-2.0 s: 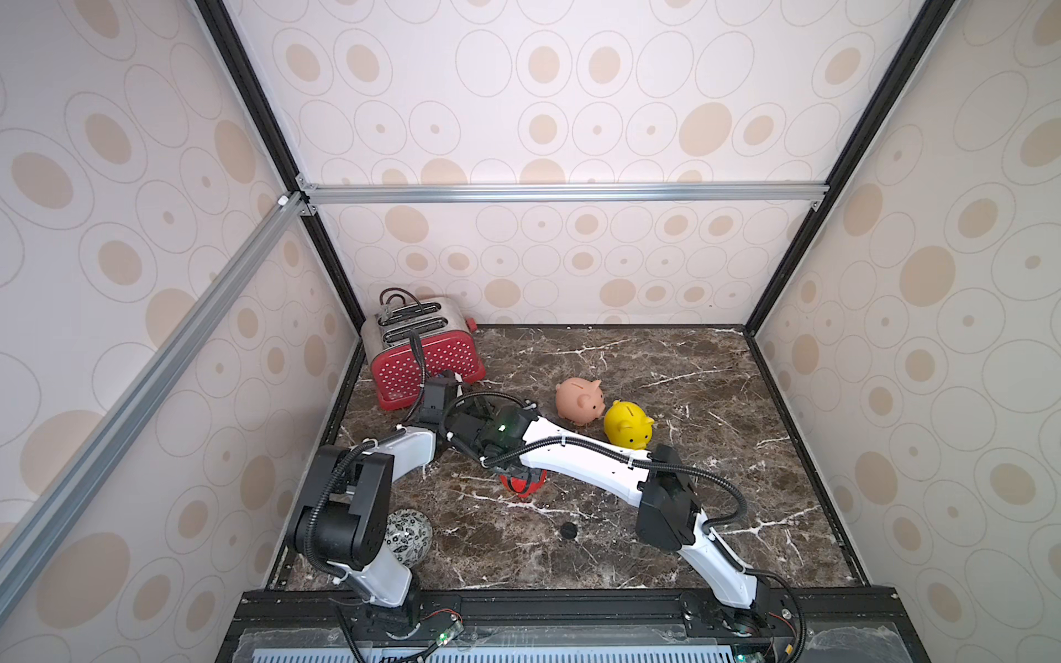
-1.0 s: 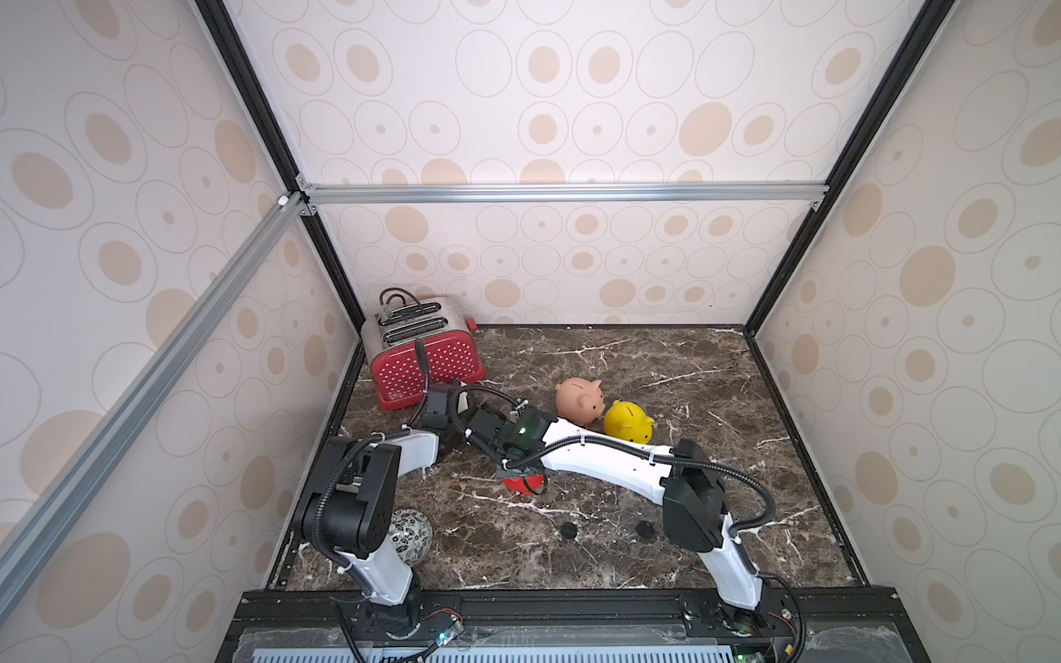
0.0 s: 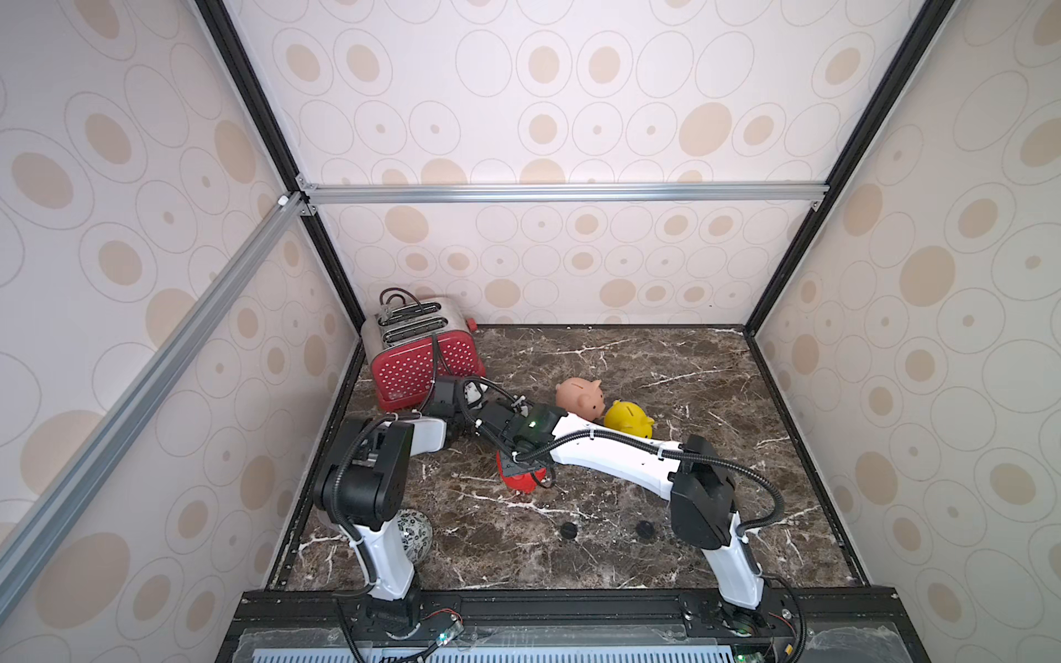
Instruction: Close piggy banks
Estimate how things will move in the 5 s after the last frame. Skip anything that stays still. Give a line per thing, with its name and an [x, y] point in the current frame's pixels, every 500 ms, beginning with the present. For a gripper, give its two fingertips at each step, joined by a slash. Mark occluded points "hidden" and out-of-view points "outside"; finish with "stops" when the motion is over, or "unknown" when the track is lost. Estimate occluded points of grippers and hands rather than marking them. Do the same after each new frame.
robot's left gripper: [502, 424]/[521, 413] [482, 437]/[503, 423] [492, 452]/[511, 438] [498, 451]/[515, 439] [497, 459]/[516, 446] [499, 454]/[515, 445] [501, 452]/[516, 445] [502, 457]/[516, 450] stops

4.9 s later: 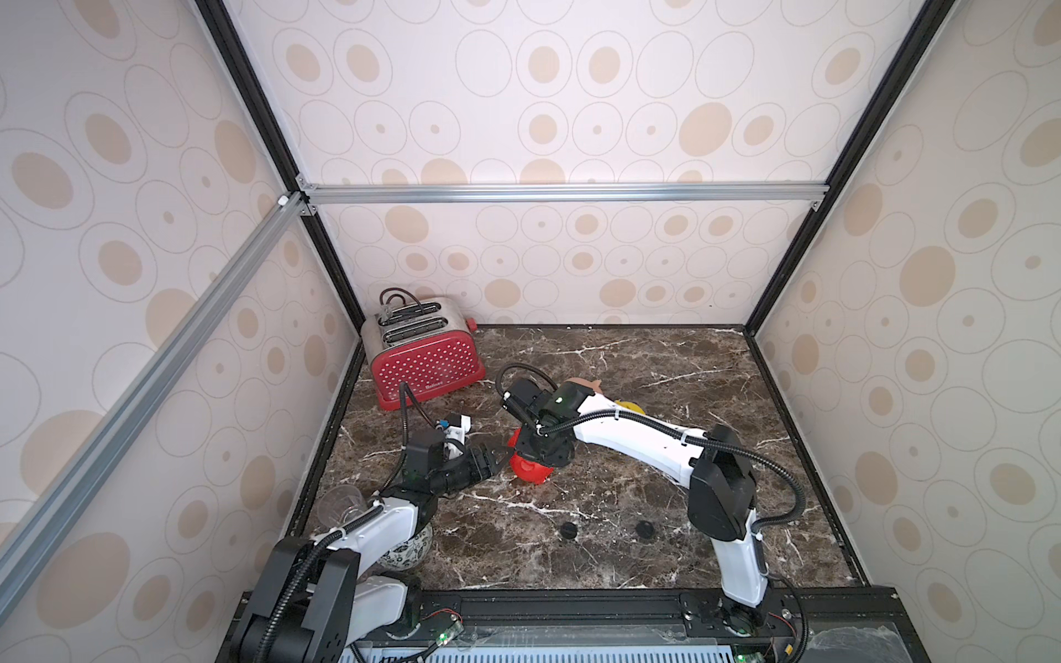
red piggy bank: [532, 454] [532, 454] [532, 454] [530, 455] [520, 458] [513, 459] [511, 459] [516, 457] stops
round black plug: hidden [534, 451] [534, 451] [530, 452] [517, 458] [508, 462] [506, 464] [515, 456] stops
robot's left gripper: [495, 461]/[513, 452] [486, 456]/[507, 447] [474, 446]/[499, 437] [474, 449]/[499, 440] [473, 450]/[499, 440] [473, 450]/[499, 441] [477, 453]/[503, 443] [479, 446]/[504, 436] [479, 432]/[505, 423] [506, 395]/[532, 387] [537, 388]/[563, 380]
robot's right gripper: [531, 456]/[536, 458] [531, 440]/[542, 443] [568, 445]/[584, 444] [557, 451]/[572, 450] [542, 455]/[556, 454] [530, 454]/[544, 454] [533, 453]/[548, 453] [540, 449]/[555, 449] [544, 440]/[563, 439] [577, 360]/[607, 363] [570, 367]/[597, 373]

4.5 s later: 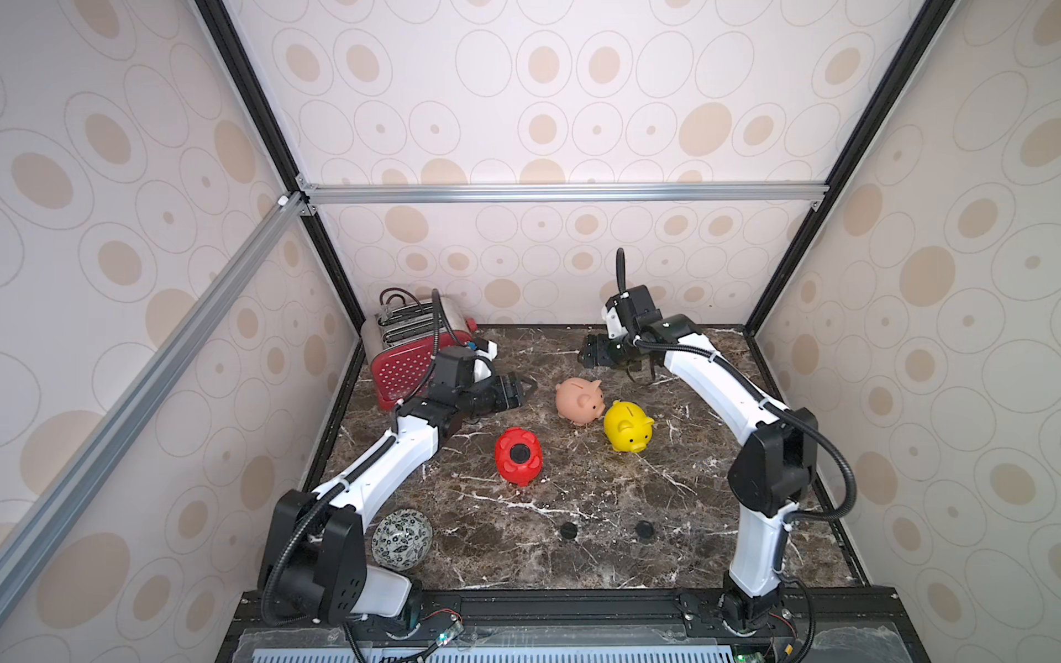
robot's left gripper: [510, 393]/[536, 386] [538, 388]/[563, 380] [543, 401]/[568, 391] [546, 397]/[571, 387] [542, 403]/[566, 394] [547, 404]/[569, 395] [549, 406]/[571, 396] [548, 411]/[570, 401] [553, 407]/[575, 397] [551, 396]/[576, 388] [545, 400]/[571, 393]
robot's right gripper: [577, 357]/[608, 360] [570, 367]/[597, 374] [572, 389]/[596, 399] [568, 383]/[591, 399] [568, 377]/[592, 391] [564, 378]/[588, 391] [570, 370]/[600, 382] [556, 367]/[580, 381] [563, 382]/[584, 401] [566, 372]/[590, 392] [586, 398]/[616, 414]

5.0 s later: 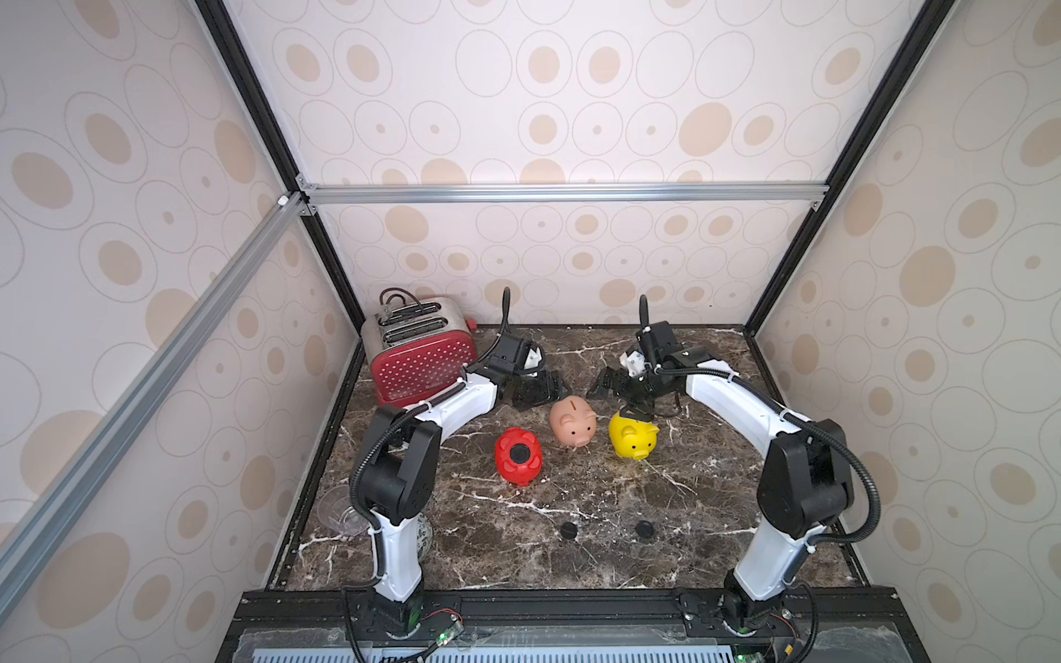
pink piggy bank: [574, 421] [572, 421] [573, 421] [573, 422] [570, 426] [570, 425] [570, 424] [567, 424] [563, 423] [560, 423] [551, 417]
yellow piggy bank: [633, 434] [633, 434] [633, 423] [632, 408] [628, 396] stops
robot's left gripper: [546, 399]/[571, 392] [546, 400]/[571, 392] [545, 400]/[571, 392] [544, 403]/[570, 395] [539, 406]/[566, 399] [538, 414]/[565, 407] [539, 416]/[564, 409] [545, 412]/[566, 406] [535, 410]/[560, 402] [525, 406]/[553, 397] [514, 400]/[540, 389]
robot's right gripper: [587, 396]/[617, 413] [584, 446]/[615, 455] [594, 444]/[627, 451] [601, 418]/[633, 429] [583, 410]/[610, 427] [569, 416]/[590, 437] [575, 406]/[592, 425] [569, 404]/[584, 424] [569, 404]/[583, 426] [586, 422]/[604, 442] [570, 414]/[585, 433]

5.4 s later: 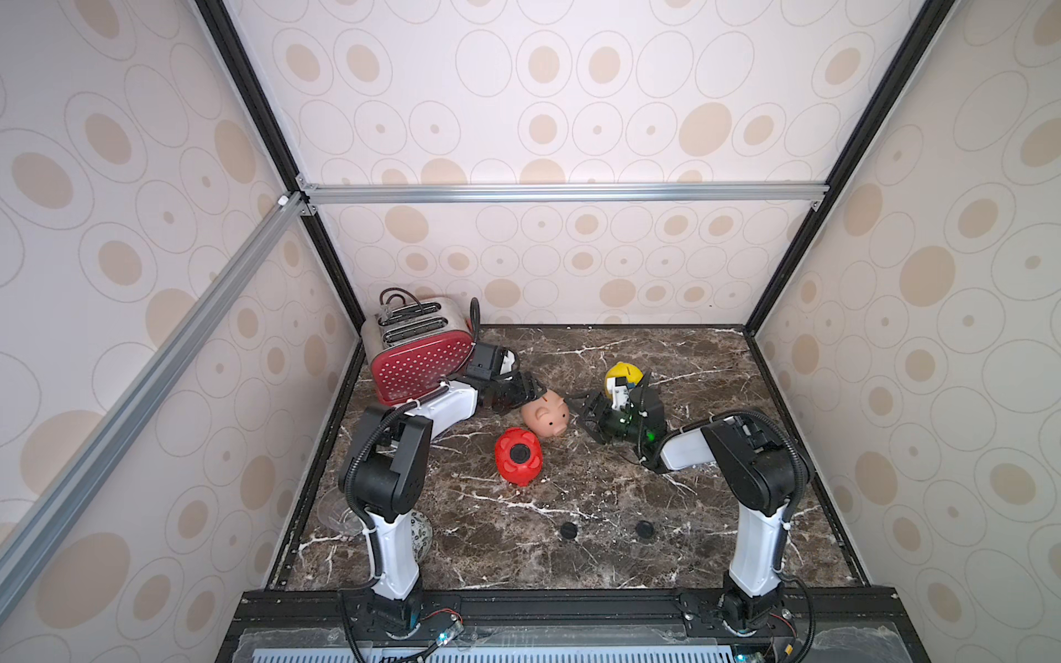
red piggy bank: [519, 456] [519, 456] [514, 459] [511, 461] [511, 461] [509, 462] [509, 462] [497, 469] [484, 475] stops
round black plug: [519, 452] [519, 452] [515, 458] [512, 462] [512, 462] [511, 464] [511, 464] [491, 477] [472, 490] [467, 492] [477, 490]
robot's left gripper: [523, 401]/[546, 390] [533, 396]/[553, 385] [542, 398]/[563, 387] [527, 391]/[554, 382] [514, 401]/[542, 392] [518, 406]/[543, 397] [522, 406]/[545, 397] [524, 407]/[546, 397] [525, 401]/[548, 391] [508, 385]/[538, 376] [501, 418]/[530, 409]
robot's right gripper: [565, 400]/[575, 420] [560, 399]/[570, 418] [555, 413]/[565, 432] [560, 420]/[572, 438] [555, 420]/[565, 439] [548, 412]/[555, 432] stops

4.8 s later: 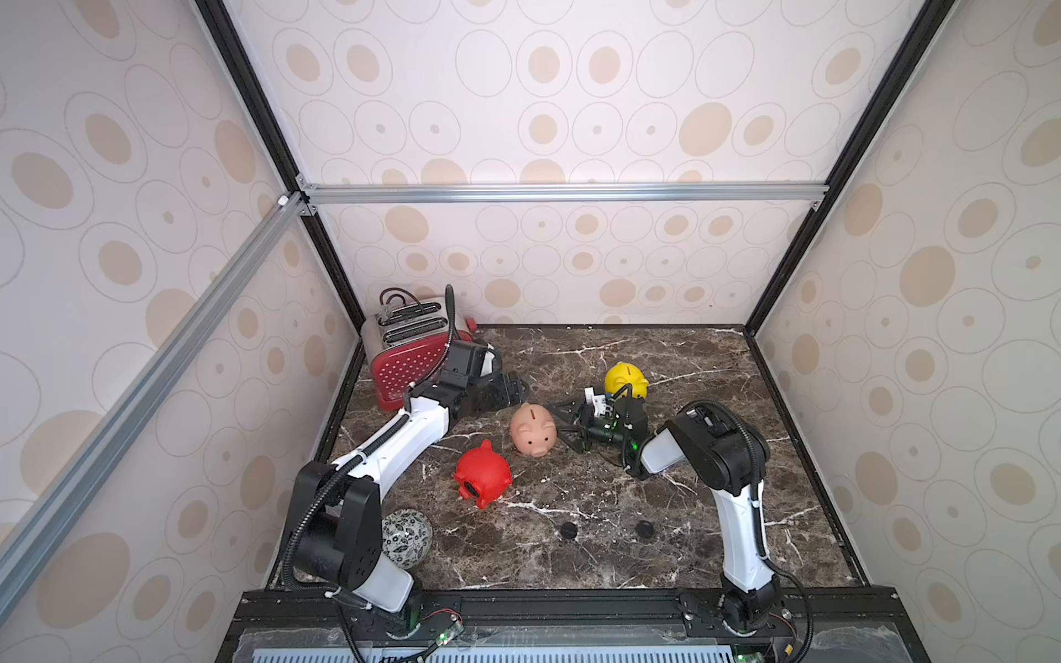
pink piggy bank: [532, 429] [533, 431] [535, 430] [543, 425] [556, 425] [564, 429] stops
round black plug: [469, 489] [474, 491] [474, 491] [479, 491] [479, 491] [479, 491] [479, 491] [481, 492] [489, 490] stops
robot's left gripper: [497, 398]/[528, 389] [506, 425]/[533, 416] [512, 430]/[537, 421] [523, 418]/[544, 410] [532, 416]/[553, 408] [530, 417]/[551, 409] [525, 438]/[549, 431] [517, 438]/[541, 432] [506, 429]/[529, 423] [521, 421]/[544, 416] [528, 427]/[550, 422]
robot's right gripper: [548, 409]/[553, 430] [547, 410]/[553, 431] [541, 413]/[546, 434] [549, 411]/[555, 436] [567, 414]/[574, 439] [575, 411]/[583, 435] [579, 407]/[588, 427] [592, 402]/[608, 418] [581, 408]/[600, 425] [563, 412]/[582, 428] [556, 408]/[575, 425]

